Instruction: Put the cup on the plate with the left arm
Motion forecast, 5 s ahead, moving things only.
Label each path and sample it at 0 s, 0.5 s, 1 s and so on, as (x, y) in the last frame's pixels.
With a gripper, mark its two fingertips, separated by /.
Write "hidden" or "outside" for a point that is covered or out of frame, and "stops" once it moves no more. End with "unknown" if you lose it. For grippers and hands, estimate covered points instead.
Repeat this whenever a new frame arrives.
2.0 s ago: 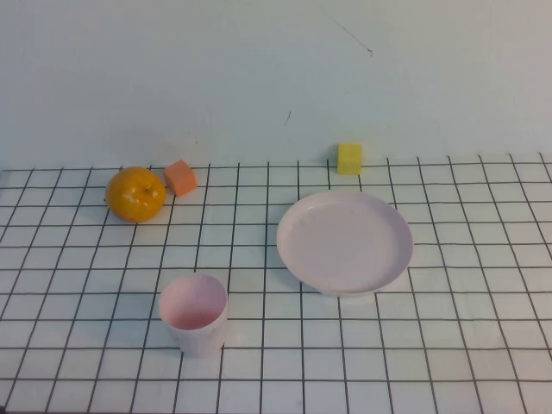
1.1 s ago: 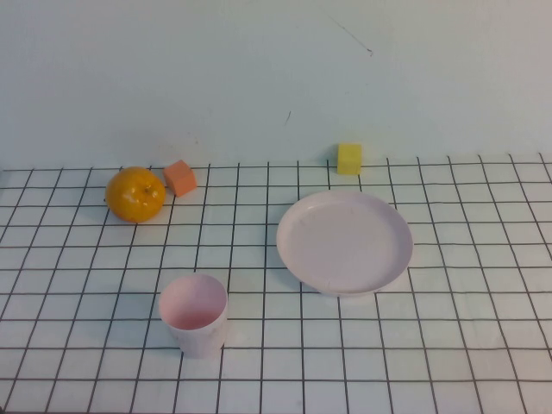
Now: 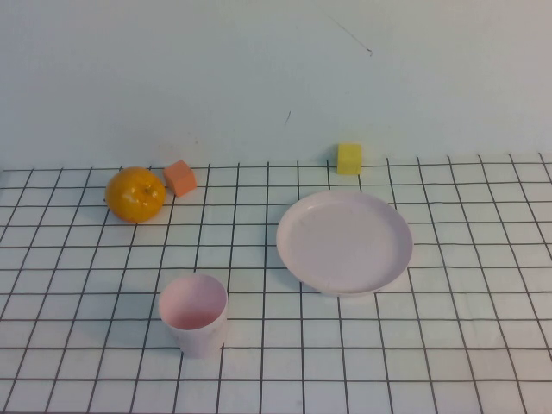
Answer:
pink cup: (194, 315) (194, 315) (194, 315) (194, 315) (202, 297) (248, 221) (319, 203) (339, 217) (330, 209) stops
robot's left gripper: outside outside (47, 283)/(69, 284) (126, 269)/(178, 271) (164, 310)/(184, 314) (238, 201)/(240, 201) (307, 202)/(308, 202) (320, 209)/(332, 215) (293, 147)/(314, 161) outside outside

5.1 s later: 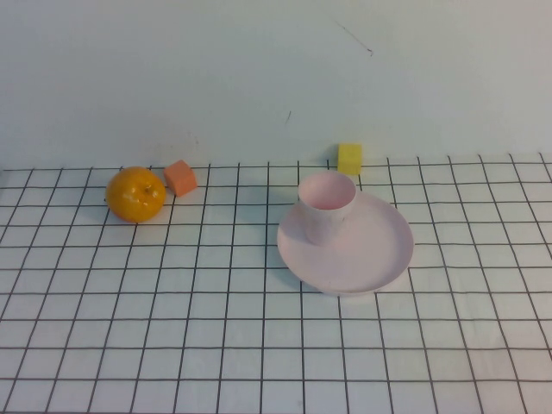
robot's left gripper: outside (19, 172)/(19, 173) (4, 246)/(5, 246) outside outside stops

